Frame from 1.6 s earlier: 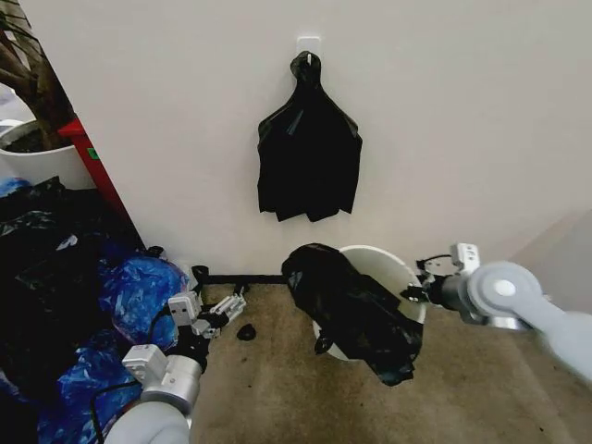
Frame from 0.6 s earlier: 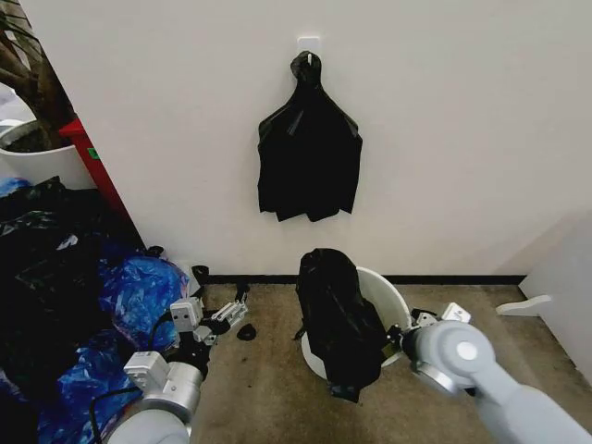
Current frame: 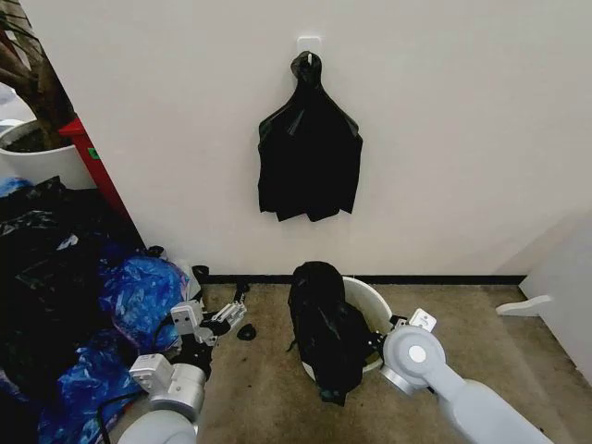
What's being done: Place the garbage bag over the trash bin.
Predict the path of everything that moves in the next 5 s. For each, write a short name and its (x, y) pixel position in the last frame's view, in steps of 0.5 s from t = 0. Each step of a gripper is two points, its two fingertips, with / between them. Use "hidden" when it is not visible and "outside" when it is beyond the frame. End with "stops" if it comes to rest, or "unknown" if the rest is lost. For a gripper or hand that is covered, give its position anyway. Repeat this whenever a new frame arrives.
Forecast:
robot's left gripper: (201, 292)/(239, 284) (208, 291)/(246, 285) (207, 296)/(244, 291) (206, 306)/(244, 303) (210, 309)/(248, 307) (213, 308)/(250, 307) (220, 306)/(258, 306) (246, 307)/(281, 314) (267, 305)/(301, 312) (277, 300)/(312, 305) (287, 311)/(321, 315)
robot's right gripper: (379, 345)/(379, 345) (401, 345)/(385, 333) (425, 306)/(386, 292) (370, 293)/(332, 298) (346, 297)/(311, 307) (344, 294)/(311, 305) (381, 293)/(349, 302) (397, 288)/(363, 295) (399, 291)/(364, 297) (398, 294)/(363, 300) (399, 297)/(364, 302)

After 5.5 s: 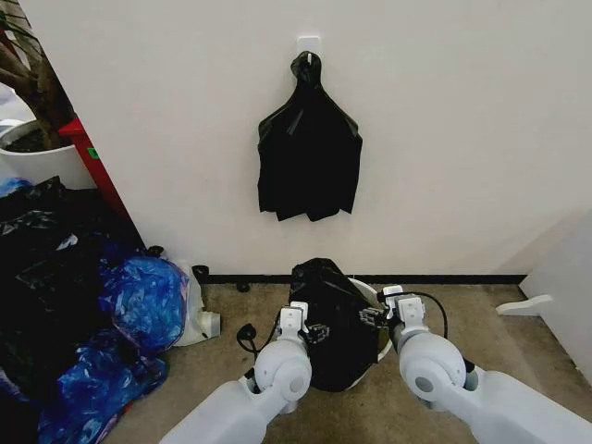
black garbage bag: (333, 325) (333, 325) (336, 329) (339, 332) (336, 322) (326, 298) (329, 275) (325, 277) (320, 280) stops
white trash bin: (344, 333) (344, 333) (348, 334) (351, 335) (342, 332) (327, 312) (322, 312) (318, 303) (314, 295) (313, 288) (311, 279)
robot's left gripper: (287, 320)/(321, 322) (295, 326)/(326, 329) (301, 329)/(316, 330) (307, 327)/(308, 327) (295, 320)/(296, 320) (280, 296)/(281, 296) (273, 279)/(274, 279) (268, 269)/(269, 270) (264, 267)/(265, 267) stops
robot's right gripper: (400, 298)/(364, 303) (399, 300)/(364, 304) (399, 298)/(364, 302) (397, 296)/(365, 299) (385, 294)/(372, 296) (377, 286)/(377, 286) (394, 253)/(394, 253) (398, 287)/(398, 287) (375, 305)/(375, 305) (369, 310)/(369, 310) (375, 307)/(369, 312)

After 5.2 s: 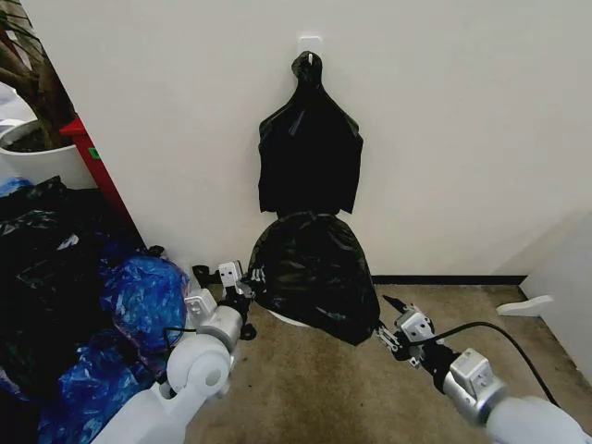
black garbage bag: (315, 277) (314, 268) (313, 260) (312, 259) (311, 261) (312, 266) (312, 271) (304, 274) (299, 278) (304, 287) (320, 300)
white trash bin: (311, 276) (310, 269) (309, 262) (308, 261) (308, 260) (310, 260) (310, 264) (303, 269) (298, 273) (304, 282) (320, 295)
robot's left gripper: (261, 259)/(262, 259) (257, 252)/(258, 252) (260, 249)/(261, 249) (260, 249)/(261, 249) (260, 248)/(261, 248) (261, 248)/(262, 248) (265, 257)/(266, 257) (261, 270)/(262, 270) (249, 259)/(250, 259) (253, 266)/(254, 265) (273, 268)/(274, 268)
robot's right gripper: (383, 299)/(368, 311) (423, 293)/(385, 288) (371, 331)/(355, 296) (350, 331)/(336, 305) (347, 335)/(341, 327) (344, 343)/(344, 343) (350, 348)/(350, 348) (365, 348)/(363, 347) (367, 350)/(346, 358) (388, 302)/(353, 311) (413, 248)/(391, 239)

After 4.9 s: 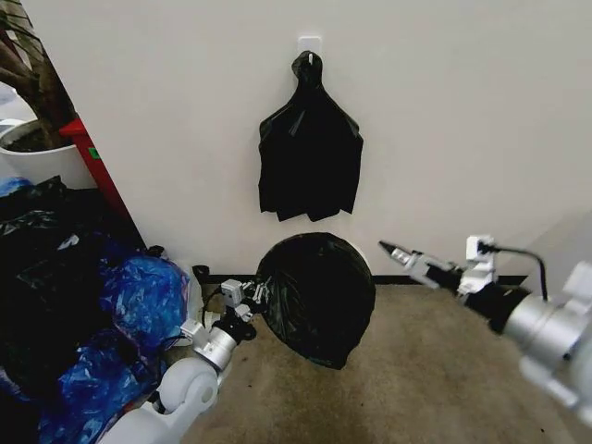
black garbage bag: (317, 298) (331, 308) (344, 317) (350, 321) (342, 313) (347, 317) (355, 325) (344, 314) (322, 306) (306, 303) (317, 308)
white trash bin: (317, 293) (332, 301) (347, 308) (353, 313) (344, 307) (348, 310) (356, 321) (344, 312) (322, 306) (307, 304) (317, 308)
robot's left gripper: (271, 267)/(272, 267) (290, 270)/(291, 270) (296, 267)/(297, 268) (301, 271)/(302, 272) (293, 268)/(293, 269) (298, 269)/(299, 269) (305, 274)/(306, 275) (293, 271)/(294, 272) (276, 277)/(276, 277) (263, 282)/(264, 282) (273, 282)/(273, 282)
robot's right gripper: (410, 249)/(386, 241) (409, 257)/(385, 253) (414, 269)/(388, 268) (434, 264)/(408, 262) (414, 260)/(388, 257) (417, 266)/(391, 264) (422, 256)/(398, 253) (426, 252)/(401, 251) (416, 233)/(389, 233) (364, 258)/(332, 271) (328, 291)/(314, 298)

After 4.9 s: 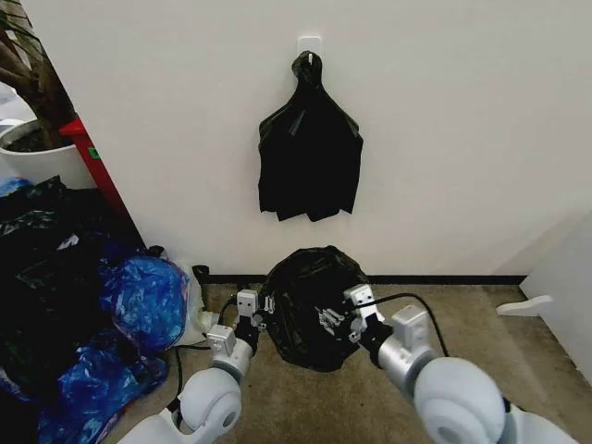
black garbage bag: (315, 308) (326, 309) (337, 316) (345, 322) (350, 326) (338, 319) (340, 316) (345, 315) (350, 316) (353, 322) (359, 329)
white trash bin: (315, 308) (326, 309) (337, 315) (345, 320) (350, 324) (338, 318) (340, 316) (345, 314) (350, 315) (353, 320) (359, 326)
robot's left gripper: (272, 282)/(272, 282) (279, 282)/(280, 282) (289, 284)/(289, 284) (298, 289)/(299, 289) (303, 292)/(303, 292) (292, 286)/(293, 286) (295, 283)/(296, 283) (295, 281)/(296, 281) (303, 285)/(304, 286) (311, 291)/(312, 291) (310, 290)/(311, 290)
robot's right gripper: (331, 290)/(314, 298) (328, 302)/(328, 302) (339, 300)/(339, 300) (344, 299)/(344, 299) (350, 299)/(349, 299) (323, 310)/(323, 310) (320, 323)/(320, 323) (331, 307)/(331, 307) (339, 301)/(338, 301) (347, 299)/(347, 299) (346, 301)/(345, 301)

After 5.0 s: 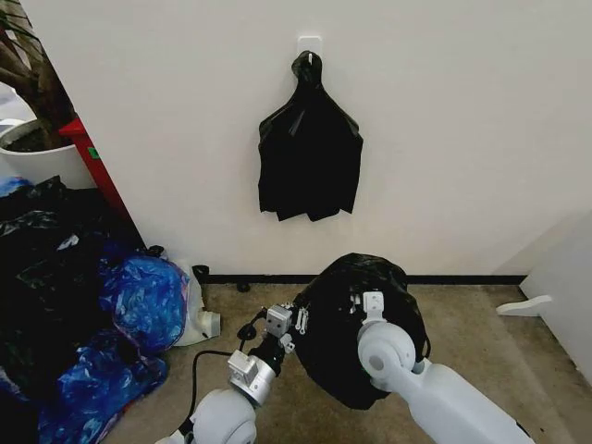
black garbage bag: (359, 329) (353, 324) (353, 320) (356, 322) (352, 320) (321, 303) (311, 292) (303, 283) (302, 277) (310, 274) (314, 275)
white trash bin: (359, 327) (353, 322) (353, 318) (356, 320) (352, 318) (321, 301) (310, 291) (301, 282) (300, 276) (306, 273) (311, 275)
robot's left gripper: (309, 289)/(310, 290) (305, 285)/(306, 285) (304, 283)/(305, 283) (309, 285)/(310, 285) (305, 285)/(306, 285) (277, 277)/(278, 277) (250, 275)/(251, 274) (248, 281)/(249, 281) (254, 280)/(254, 279) (264, 283)/(265, 282) (269, 286)/(269, 285)
robot's right gripper: (343, 301)/(343, 301) (323, 321)/(323, 321) (329, 309)/(329, 309) (356, 304)/(355, 304) (343, 303)/(342, 303) (319, 291)/(319, 291) (335, 286)/(325, 289) (364, 293)/(341, 295) (382, 309)/(357, 304) (395, 305)/(370, 304) (394, 301)/(368, 305)

